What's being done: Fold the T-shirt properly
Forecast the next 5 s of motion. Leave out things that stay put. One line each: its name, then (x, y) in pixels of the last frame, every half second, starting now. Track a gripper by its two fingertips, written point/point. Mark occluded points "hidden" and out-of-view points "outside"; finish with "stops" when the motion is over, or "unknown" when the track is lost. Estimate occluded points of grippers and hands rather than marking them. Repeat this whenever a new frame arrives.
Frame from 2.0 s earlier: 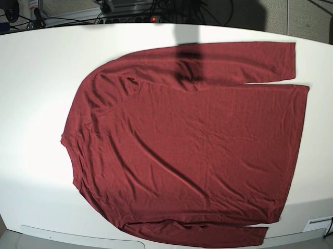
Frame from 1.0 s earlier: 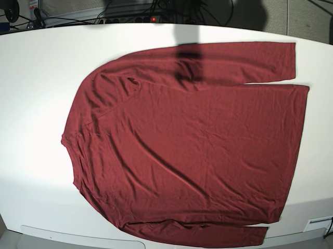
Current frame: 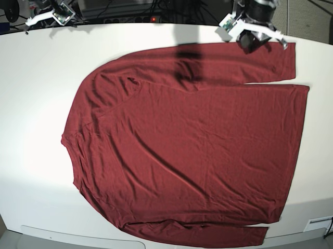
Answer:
dark red long-sleeved T-shirt: (187, 144) (187, 144) (187, 144) (187, 144) (187, 144) (187, 144) (187, 144) (187, 144) (187, 147) (185, 156) (185, 157)
robot's left gripper: (249, 50)/(243, 44) (267, 46)/(263, 38) (278, 47)/(275, 40) (274, 36)/(274, 35) (273, 35)/(272, 34) (272, 34)/(272, 34) (272, 34)/(272, 34) (272, 34)/(272, 33) (261, 33)/(261, 33) (283, 83)/(283, 83) (288, 100)/(288, 100)
robot's right gripper: (89, 15)/(84, 20) (86, 20)/(82, 25) (86, 20)/(82, 25) (86, 20)/(82, 26) (96, 35)/(88, 54) (106, 41)/(103, 59) (109, 48)/(107, 62) (105, 53)/(105, 54) (107, 75)/(107, 76) (103, 100)/(103, 101) (104, 110)/(104, 110)

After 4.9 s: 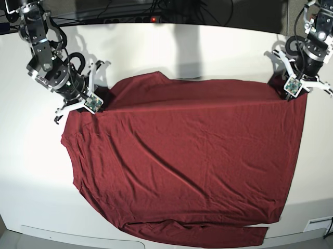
dark red long-sleeved T-shirt: (185, 157) (185, 158) (186, 159) (187, 159) (187, 159) (187, 159) (187, 159) (187, 160) (186, 160) (186, 163) (186, 168)
robot's left gripper: (286, 98)/(285, 98) (293, 120)/(293, 119) (294, 121)/(292, 119) (298, 120)/(291, 116) (303, 99)/(297, 93) (300, 87)/(294, 79) (298, 85)/(292, 77) (296, 78)/(291, 70) (300, 88)/(294, 80) (295, 79)/(295, 78) (305, 106)/(305, 105)
robot's right gripper: (106, 108)/(105, 109) (105, 118)/(104, 119) (108, 124)/(104, 129) (109, 123)/(101, 132) (96, 124)/(89, 135) (112, 90)/(111, 102) (116, 95)/(114, 105) (111, 99)/(111, 100) (110, 99)/(110, 100) (109, 107)/(109, 108) (103, 130)/(103, 131)

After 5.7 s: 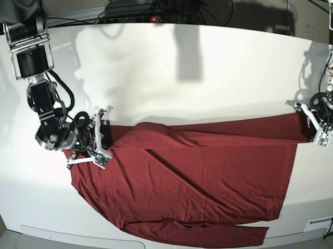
dark red long-sleeved T-shirt: (186, 176) (186, 177) (186, 177) (186, 177) (186, 177) (186, 178) (186, 177) (187, 165) (188, 137) (187, 113) (186, 112)
robot's left gripper: (310, 138)/(309, 138) (299, 136)/(299, 136) (303, 140)/(302, 139) (308, 139)/(306, 139) (296, 135)/(296, 135) (280, 134)/(279, 134) (282, 128)/(282, 128) (286, 104)/(286, 104) (305, 67)/(305, 67) (295, 52)/(295, 52) (282, 55)/(282, 55)
robot's right gripper: (104, 151)/(103, 152) (107, 158)/(106, 159) (106, 156)/(100, 161) (100, 168)/(93, 172) (94, 184)/(94, 184) (114, 164)/(114, 164) (108, 151)/(108, 151) (104, 126)/(104, 126) (98, 85)/(98, 85) (95, 51)/(95, 51) (95, 53)/(95, 53)

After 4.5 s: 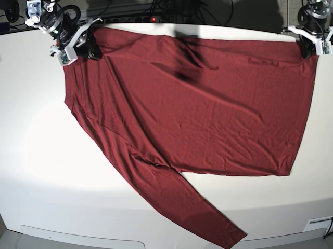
robot's left gripper: (295, 52)/(295, 52) (282, 55)/(282, 55) (275, 56)/(275, 56) (298, 71)/(292, 71) (310, 85)/(300, 84) (311, 85)/(300, 84) (312, 97)/(301, 96) (313, 135)/(304, 134) (312, 157)/(305, 159) (296, 165)/(289, 164) (299, 156)/(292, 157)
robot's right gripper: (95, 51)/(95, 51) (95, 53)/(95, 53) (95, 53)/(95, 53) (85, 70)/(85, 70) (86, 79)/(79, 83) (86, 89)/(79, 93) (87, 108)/(73, 116) (89, 128)/(74, 135) (87, 136)/(73, 142) stops

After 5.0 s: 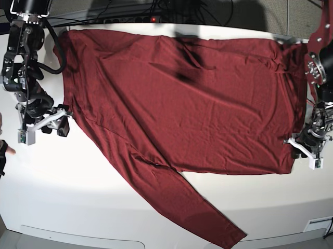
robot's left gripper: (299, 156)/(292, 157) (287, 148)/(287, 148) (291, 148)/(290, 148) (290, 148)/(290, 148) (291, 148)/(290, 148) (291, 149)/(291, 149) (291, 148)/(290, 148) (291, 148)/(290, 148) (291, 148)/(290, 148) (291, 149)/(291, 149) (300, 142)/(300, 143)
robot's right gripper: (87, 134)/(73, 140) (89, 135)/(75, 141) (91, 144)/(77, 150) (123, 169)/(110, 175) (122, 175)/(109, 178) (130, 160)/(118, 163) (136, 158)/(124, 161) (136, 164)/(123, 167) (133, 153)/(121, 157) (129, 159)/(128, 159) (133, 174)/(132, 174)

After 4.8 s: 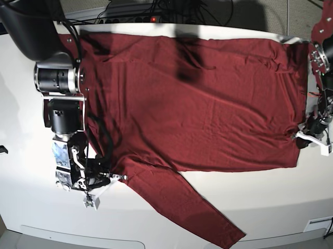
dark red long-sleeved T-shirt: (186, 112) (187, 109) (186, 104) (180, 93) (176, 90) stops
robot's left gripper: (298, 147)/(297, 147) (308, 133)/(308, 134) (312, 122)/(311, 122) (320, 97)/(319, 97) (318, 83)/(317, 83) (323, 87)/(313, 86) (324, 93)/(314, 92) (324, 93)/(315, 92) stops
robot's right gripper: (130, 175)/(129, 175) (138, 163)/(137, 164) (132, 130)/(131, 131) (101, 102)/(101, 103) (92, 86)/(91, 86) (99, 100)/(84, 106) (140, 135)/(125, 145) (142, 178)/(129, 181) (146, 165)/(133, 173) (144, 163)/(132, 172) (139, 158)/(126, 165)

